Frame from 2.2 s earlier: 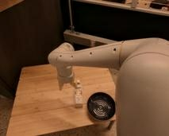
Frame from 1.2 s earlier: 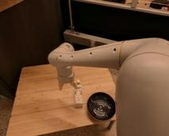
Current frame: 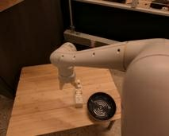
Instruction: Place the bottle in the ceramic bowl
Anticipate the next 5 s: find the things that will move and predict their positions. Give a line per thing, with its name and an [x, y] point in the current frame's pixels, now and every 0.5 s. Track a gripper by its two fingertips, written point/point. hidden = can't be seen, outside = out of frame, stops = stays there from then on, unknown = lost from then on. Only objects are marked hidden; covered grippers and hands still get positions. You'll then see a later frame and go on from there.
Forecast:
small white-labelled bottle: [78, 96] [78, 96] [78, 96] [78, 96] [78, 96] [78, 96] [77, 97] [77, 97] [77, 97] [80, 97] [89, 98]
robot's right gripper: [60, 88]/[77, 87] [73, 76]/[89, 77] [79, 72]/[92, 73] [75, 76]/[87, 77] [70, 83]/[82, 83] [70, 86]/[81, 86] [68, 88]/[80, 87] [67, 88]/[80, 88] [67, 90]/[79, 89] [70, 91]/[77, 91] [76, 86]/[77, 86]

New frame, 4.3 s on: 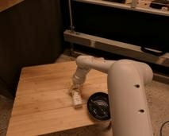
small white-labelled bottle: [77, 97] [85, 98] [94, 99] [102, 99] [106, 103] [102, 103] [102, 104] [103, 104] [104, 105] [103, 105] [102, 105]
robot's right gripper: [68, 91]/[78, 91] [74, 89]/[76, 89] [85, 84]/[86, 84] [100, 90]/[102, 90] [105, 94]/[106, 94] [101, 93]/[102, 94] [102, 94]/[103, 95] [102, 95]/[103, 95] [100, 95]/[106, 96] [96, 94]/[111, 96] [95, 94]/[113, 97]

